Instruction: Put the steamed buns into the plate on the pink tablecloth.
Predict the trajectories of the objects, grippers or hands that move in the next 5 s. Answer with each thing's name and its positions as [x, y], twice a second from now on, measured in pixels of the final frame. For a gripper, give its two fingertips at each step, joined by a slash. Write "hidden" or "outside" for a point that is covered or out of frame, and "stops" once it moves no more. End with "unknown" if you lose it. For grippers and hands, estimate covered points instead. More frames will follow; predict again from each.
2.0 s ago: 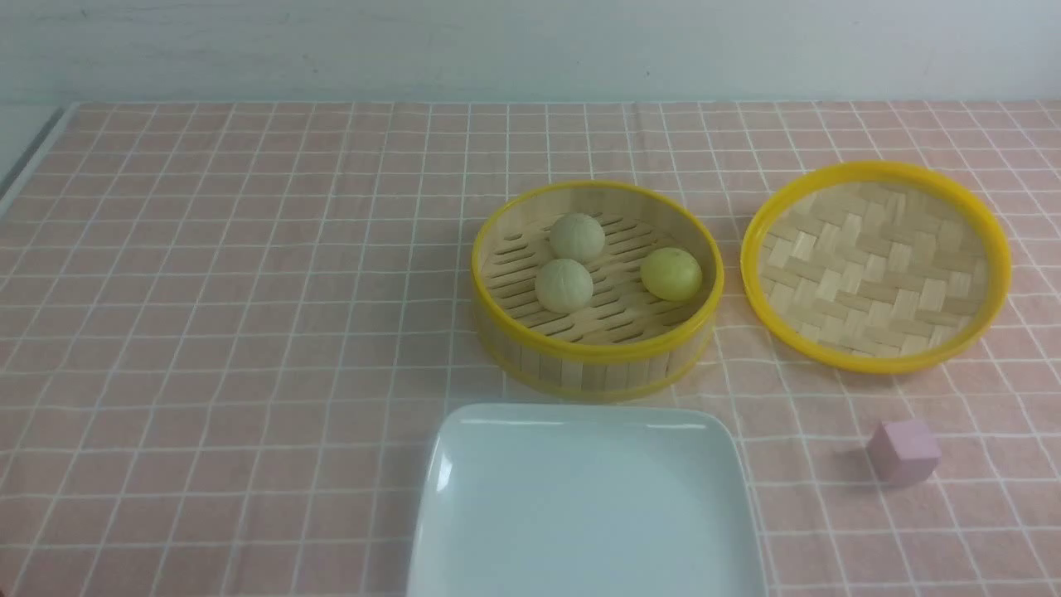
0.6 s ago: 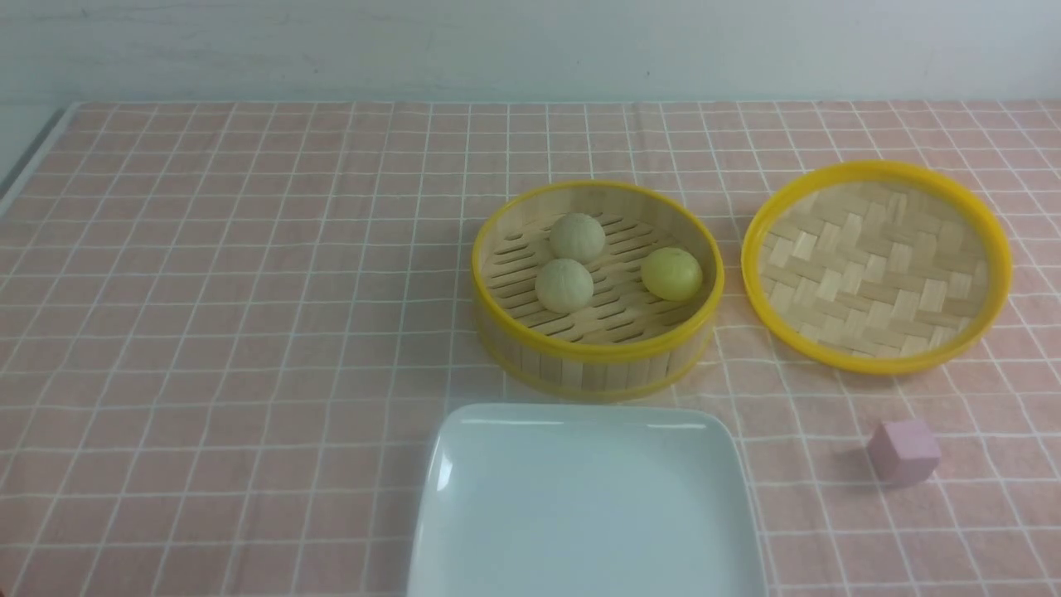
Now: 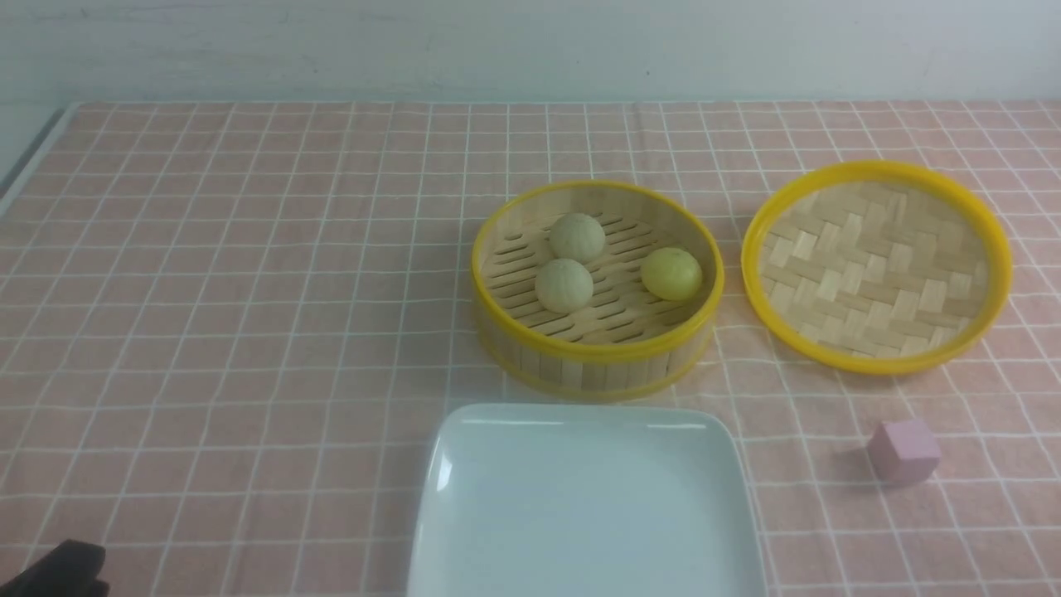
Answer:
yellow steamed bun: [671, 274] [671, 274] [671, 274] [671, 274] [667, 251] [680, 409] [691, 533] stops
white steamed bun: [564, 285] [564, 285] [564, 285] [564, 285] [564, 285] [564, 285] [564, 285] [564, 285] [564, 285] [553, 275] [537, 291]
robot's left gripper: [90, 586]/[83, 556] outside/[1, 485] outside [158, 586]/[158, 586] [155, 584]/[160, 582] [154, 564]/[161, 560] [171, 531]/[183, 523] [341, 320]/[346, 317] [541, 267]/[591, 264] [581, 275]/[589, 275] [583, 330]/[586, 330]
robot's right gripper: outside outside [908, 506]/[910, 506] [668, 275]/[695, 272] [667, 282]/[675, 279] [686, 433]/[689, 431] [674, 500]/[726, 470] [983, 510]/[983, 509] [995, 526]/[997, 525] [985, 518]/[988, 517] [983, 517]/[987, 515]

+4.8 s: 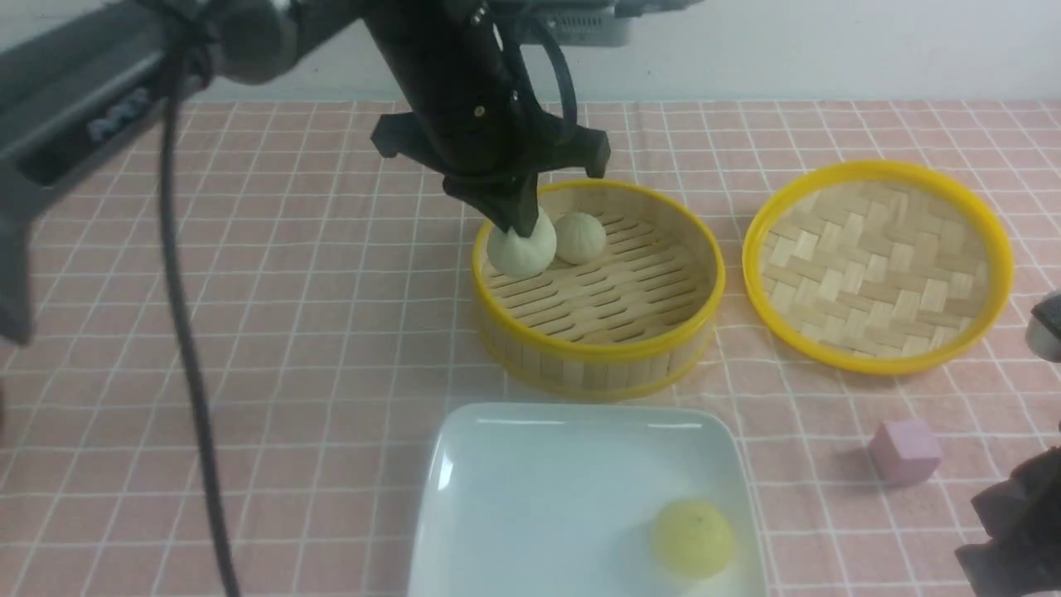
white steamed bun: [521, 244] [561, 362] [602, 479] stops
white steamed bun: [577, 237] hidden hidden [577, 237] [577, 245] [558, 326] [539, 407] [524, 461] [519, 469] stops
robot's left gripper: [547, 225]/[551, 225] [627, 430]/[645, 433] [609, 271]/[619, 271] [587, 231]/[620, 223] [605, 243]/[608, 243] [602, 360]/[605, 361] [539, 440]/[543, 440] [539, 465]/[553, 467] [518, 445]/[577, 451] [520, 446]/[569, 454] [527, 447]/[562, 453]
robot's right gripper: [985, 518]/[988, 516] [976, 511]/[981, 509] [974, 510]/[982, 507] [961, 501]/[973, 496] [951, 504]/[966, 497] [951, 519]/[969, 512] [977, 546]/[997, 537] [999, 564]/[1021, 554] outside [1037, 498]/[1037, 498] [1029, 508]/[1030, 508]

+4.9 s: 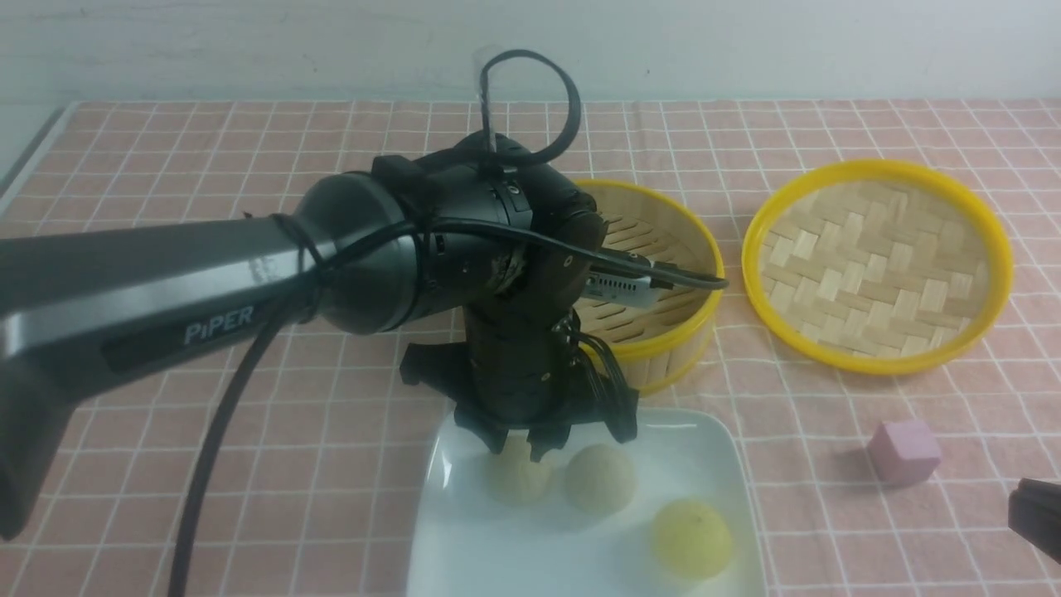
robot's left gripper: [527, 447]/[562, 453] [527, 447]/[561, 453] [517, 434]/[551, 442] [462, 346]/[499, 356] [334, 421]/[335, 421] [294, 477]/[295, 478] [194, 509]/[198, 510] outside outside outside outside
robot's right gripper: [1029, 508]/[1030, 508] [1039, 520]/[1040, 520] outside outside outside outside outside outside stops

